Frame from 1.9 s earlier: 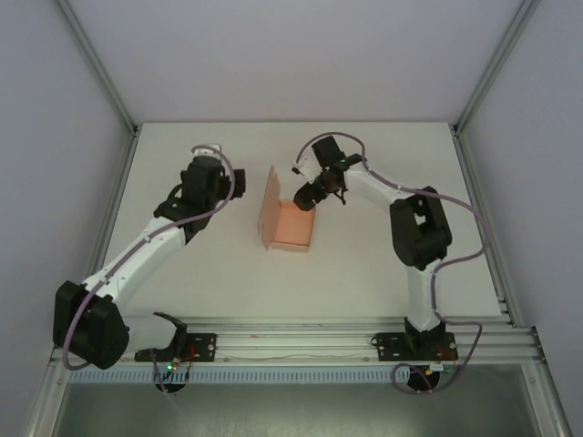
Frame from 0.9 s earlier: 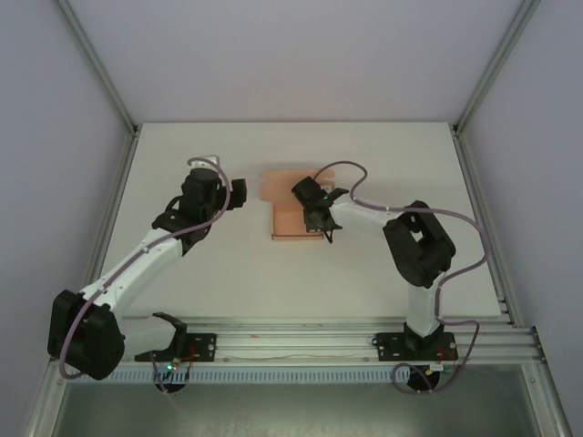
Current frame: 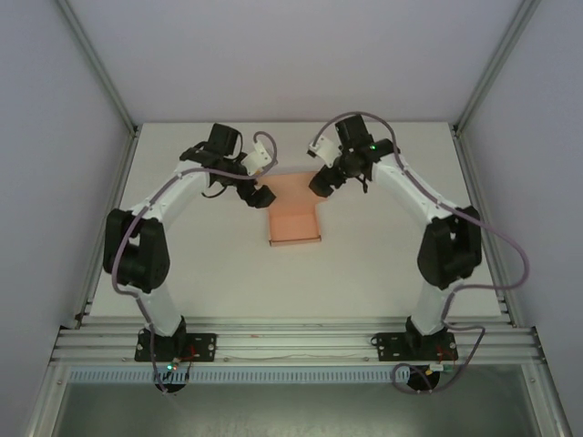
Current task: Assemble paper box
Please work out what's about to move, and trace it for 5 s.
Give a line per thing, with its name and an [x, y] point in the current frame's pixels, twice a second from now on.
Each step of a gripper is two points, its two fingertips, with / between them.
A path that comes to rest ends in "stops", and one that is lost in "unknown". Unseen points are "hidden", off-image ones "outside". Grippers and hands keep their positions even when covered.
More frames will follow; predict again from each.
pink cardboard box: [292, 206] [292, 206] [291, 208] [288, 202] [294, 186] [299, 181] [298, 190] [298, 194] [296, 199] stops
robot's left gripper: [263, 172]/[276, 197] [266, 190]/[269, 197] [267, 193]/[267, 193] [266, 185]/[267, 186] [274, 172]/[276, 172] [281, 166]/[282, 166] [280, 177]/[281, 177] [279, 182]/[280, 182] [276, 188]/[277, 188] [276, 203]/[281, 203] [257, 204]/[289, 204]
robot's right gripper: [312, 186]/[323, 162] [317, 190]/[318, 182] [316, 193]/[316, 188] [313, 186]/[313, 186] [315, 167]/[315, 167] [314, 171]/[314, 171] [315, 180]/[315, 180] [315, 182]/[315, 182] [313, 187]/[313, 187] [315, 199]/[315, 199] [314, 205]/[314, 205]

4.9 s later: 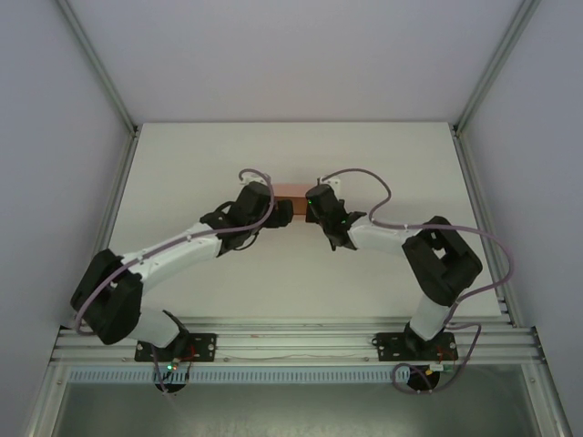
pink cardboard box: [296, 200] [298, 192] [305, 189] [306, 196] [308, 201] [304, 198] [304, 198] [308, 196] [308, 209] stops
robot's left gripper: [261, 205]/[289, 206] [248, 175]/[277, 169] [278, 176]/[297, 174] [290, 183]/[299, 183] [291, 190]/[295, 189] [286, 190]/[288, 189] [286, 190]/[289, 188] [274, 170]/[291, 178] [295, 196]/[299, 230] [291, 199]/[292, 232] [295, 204]/[296, 219]
robot's right gripper: [314, 203]/[314, 203] [316, 212]/[316, 212] [320, 219]/[320, 219] [319, 230]/[336, 223] [331, 198]/[361, 201] [323, 190]/[346, 199] [313, 191]/[323, 196] [321, 190]/[327, 197] [326, 201]/[331, 212] stops

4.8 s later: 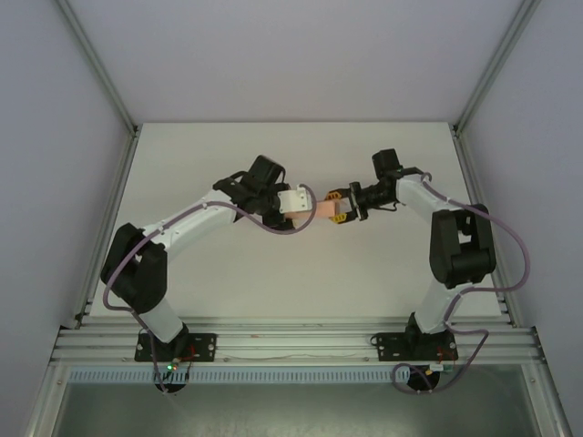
pink cardboard box: [309, 211] [309, 211] [308, 221] [309, 230] [310, 228] [310, 227] [308, 224] [307, 221] stops
robot's left gripper: [294, 200]/[296, 223] [295, 204]/[296, 217] [293, 219]/[292, 231] [295, 225]/[294, 235] [296, 223]/[295, 233] [295, 222]/[295, 232] [295, 222]/[295, 232] [294, 218]/[296, 228] [294, 217]/[297, 227] [294, 216]/[296, 226] [295, 205]/[300, 226]
robot's right gripper: [324, 202]/[328, 214] [324, 196]/[330, 216] [372, 166]/[386, 189] [360, 189]/[382, 180] [334, 212]/[341, 203] [335, 216]/[338, 210] [336, 209]/[336, 209] [328, 205]/[328, 205] [329, 203]/[329, 203] [326, 209]/[326, 209] [328, 210]/[328, 210]

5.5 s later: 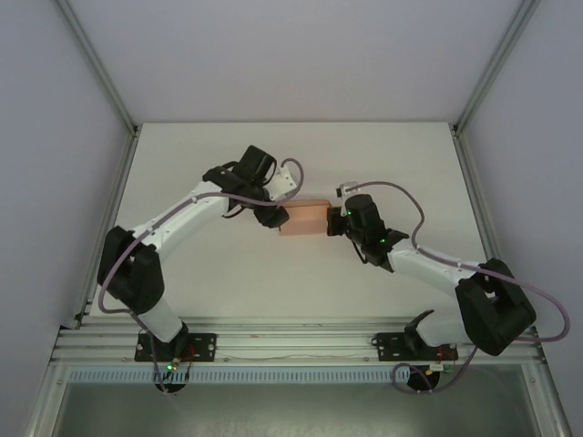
robot's left gripper: [275, 197]/[285, 217] [275, 201]/[280, 208] [270, 197]/[276, 204] [270, 191]/[275, 201] [277, 197]/[278, 198] [282, 204]/[283, 204] [282, 205]/[283, 205] [283, 206]/[284, 206] [285, 206]/[286, 206] [286, 208]/[287, 208] [281, 212]/[293, 217]
robot's right gripper: [326, 210]/[326, 210] [323, 211]/[323, 211] [323, 211]/[323, 211] [323, 212]/[323, 212] [323, 212]/[323, 212] [325, 212]/[325, 212] [324, 213]/[324, 213] [325, 215]/[325, 215] [321, 214]/[339, 209] [326, 199]/[345, 196] [322, 210]/[340, 207]

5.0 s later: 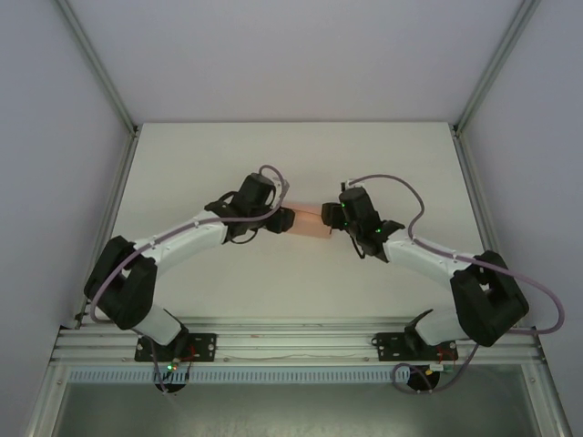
pink cardboard box: [306, 218] [305, 218] [305, 218] [304, 218] [304, 218] [305, 218] [305, 218] [306, 217] [308, 215] [310, 213] [316, 212]
robot's left gripper: [281, 212]/[293, 218] [264, 196]/[289, 199] [275, 207]/[286, 206] [280, 209]/[285, 209] [281, 210]/[283, 210] [266, 202]/[289, 205] [258, 179]/[285, 182] [268, 210]/[290, 211] [284, 208]/[291, 209] [287, 204]/[294, 205] [285, 199]/[303, 203]
robot's right gripper: [322, 210]/[340, 207] [321, 209]/[337, 207] [321, 209]/[337, 208] [323, 213]/[328, 211] [325, 212]/[327, 212] [320, 208]/[335, 204] [308, 193]/[337, 179] [314, 212]/[337, 204] [324, 207]/[328, 206] [326, 205]/[330, 205] [315, 199]/[342, 183]

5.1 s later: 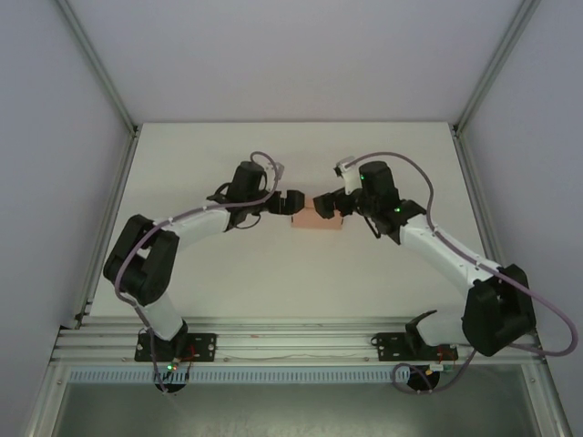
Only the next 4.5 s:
pink cardboard box: [317, 212] [317, 212] [316, 212] [314, 205] [311, 202] [309, 203] stops
robot's left gripper: [281, 194]/[305, 199] [238, 183]/[268, 186] [231, 197]/[262, 199] [232, 197]/[262, 200] [232, 198]/[262, 200] [228, 205]/[259, 207] [243, 209]/[270, 213] [281, 224]/[302, 232] [289, 218]/[310, 226] [291, 216]/[312, 221]
robot's right gripper: [315, 202]/[339, 182] [315, 215]/[323, 185] [320, 229]/[326, 201] [317, 216]/[320, 195] [321, 207]/[321, 193] [316, 223]/[312, 193] [313, 231]/[315, 198] [306, 178]/[321, 163] [297, 188]/[308, 180] [296, 196]/[302, 189]

